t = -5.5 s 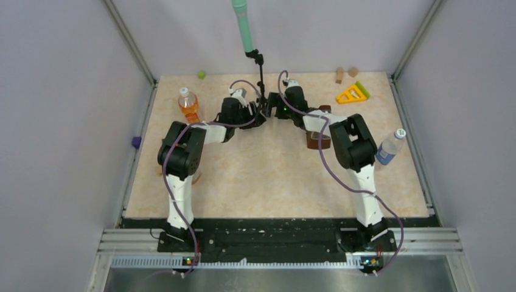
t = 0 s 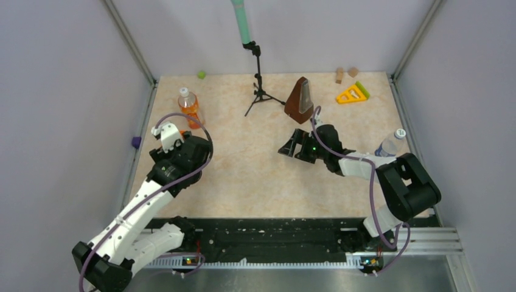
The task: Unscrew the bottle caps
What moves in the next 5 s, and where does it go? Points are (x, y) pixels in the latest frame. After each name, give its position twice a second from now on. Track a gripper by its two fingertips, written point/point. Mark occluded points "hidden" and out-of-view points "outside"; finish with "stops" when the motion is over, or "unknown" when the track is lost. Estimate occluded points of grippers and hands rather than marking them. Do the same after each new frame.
large orange-label bottle with white cap: hidden (187, 167) hidden hidden (228, 158) (261, 173) (265, 180) (264, 178) (262, 170) (263, 161) (267, 156)
robot's left gripper: (164, 161)/(184, 149) (167, 163)/(187, 151) (169, 169)/(187, 157) (174, 166)/(186, 158) (204, 154)/(215, 153) (245, 158)/(251, 163) (254, 162)/(258, 168) (254, 157)/(261, 167) (244, 146)/(257, 159) (240, 142)/(252, 150) (257, 149)/(264, 157)
robot's right gripper: (279, 151)/(294, 156) (278, 152)/(293, 157) (277, 152)/(292, 157) (276, 152)/(291, 158) (276, 156)/(289, 160) (278, 159)/(284, 150) (272, 172)/(273, 166) (270, 170)/(271, 166) (268, 165)/(270, 162) (271, 156)/(271, 153) (277, 152)/(278, 148)

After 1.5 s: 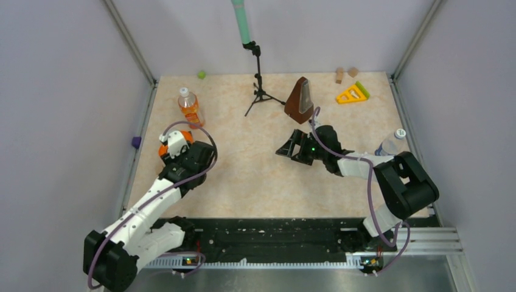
large orange-label bottle with white cap: hidden (227, 157) (260, 172) (265, 180) (264, 178) (262, 170) (263, 162) (266, 156) stops
robot's left gripper: (173, 166)/(186, 158) (202, 154)/(214, 153) (245, 157)/(251, 163) (254, 162)/(258, 168) (254, 158)/(261, 167) (245, 146)/(258, 159) (239, 142)/(252, 150) (257, 149)/(264, 157) (249, 147)/(262, 150) (237, 145)/(254, 144) (261, 149)/(269, 154)
robot's right gripper: (276, 152)/(291, 158) (276, 156)/(289, 160) (278, 159)/(285, 149) (272, 172)/(273, 166) (270, 170)/(271, 166) (268, 165)/(270, 162) (271, 156)/(271, 153) (277, 152)/(278, 148) (278, 155)/(281, 152) stops

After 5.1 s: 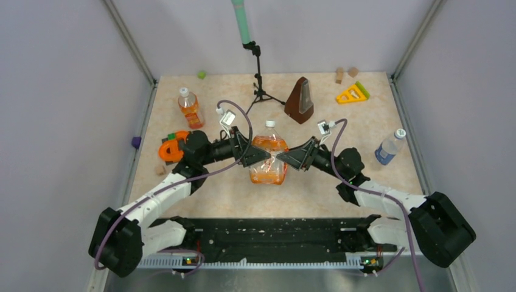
large orange-label bottle with white cap: (268, 156) (267, 155) (267, 156) (266, 157) (261, 159) (252, 166) (249, 172) (245, 170) stops
robot's left gripper: (266, 149)/(270, 154) (269, 151)/(271, 153) (267, 152)/(269, 155) (266, 152)/(269, 154) (261, 153)/(265, 155) (250, 159)/(255, 165) (251, 163)/(254, 171) stops
robot's right gripper: (277, 154)/(279, 152) (276, 151)/(278, 149) (276, 154)/(277, 152) (276, 155)/(277, 154) (277, 156)/(283, 152) (279, 140)/(291, 141) (274, 154)/(278, 154) (272, 159)/(278, 159) stops

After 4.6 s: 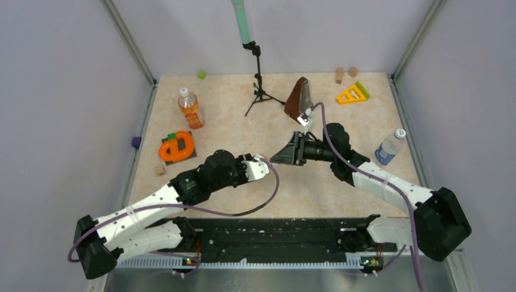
large orange-label bottle with white cap: (244, 170) (244, 170) (244, 170) (244, 170) (246, 173) (250, 181) (252, 182) (250, 175) (246, 170) (245, 172) (246, 175)
robot's left gripper: (250, 163)/(253, 171) (249, 162)/(252, 170) (249, 162)/(252, 170) (249, 162)/(252, 170) (250, 165)/(253, 173) (255, 175)/(258, 183) (258, 180)/(260, 189) (252, 165)/(255, 173) (250, 162)/(253, 170) (249, 165)/(252, 173) (250, 168)/(253, 176)
robot's right gripper: (270, 159)/(274, 159) (271, 160)/(274, 160) (271, 158)/(275, 158) (271, 159)/(274, 159) (272, 159)/(274, 159) (275, 168)/(277, 165) (278, 176)/(278, 169) (276, 158)/(285, 151) (271, 157)/(275, 156) (271, 160)/(272, 159) (271, 162)/(273, 160)

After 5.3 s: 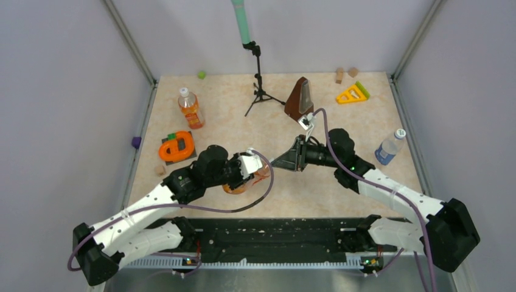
large orange-label bottle with white cap: (246, 176) (248, 179) (252, 187) (254, 185) (254, 178) (251, 174) (248, 170) (246, 167) (247, 170) stops
robot's left gripper: (250, 169)/(253, 177) (252, 172)/(255, 180) (258, 185)/(259, 193) (258, 182)/(260, 190) (253, 167)/(256, 175) (247, 160)/(251, 168) (245, 158)/(249, 166) (249, 162)/(252, 170) (251, 163)/(255, 171) stops
robot's right gripper: (272, 163)/(273, 161) (273, 165)/(275, 163) (281, 179)/(281, 174) (280, 179)/(281, 173) (280, 166)/(287, 155) (278, 141)/(295, 139) (280, 150)/(289, 154) (275, 150)/(280, 153) (273, 155)/(276, 156) stops

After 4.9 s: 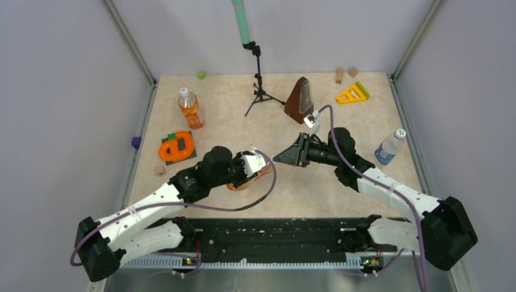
large orange-label bottle with white cap: (248, 173) (249, 177) (250, 181) (250, 172) (252, 159) (244, 165) (244, 165) (245, 165) (245, 166) (245, 167) (248, 175)
robot's left gripper: (252, 166)/(255, 174) (254, 170)/(257, 178) (256, 176)/(258, 184) (254, 165)/(257, 174) (254, 153)/(258, 161) (248, 159)/(252, 167) (246, 161)/(250, 169) (249, 160)/(253, 168) (250, 161)/(254, 168) (249, 160)/(253, 168) (254, 167)/(257, 175)
robot's right gripper: (274, 158)/(276, 158) (275, 161)/(277, 160) (277, 167)/(278, 164) (279, 152)/(289, 149) (285, 133)/(296, 134) (286, 148)/(295, 149) (275, 151)/(283, 152) (271, 153)/(278, 154) (270, 157)/(275, 157) (271, 158)/(273, 158) (273, 164)/(275, 163)

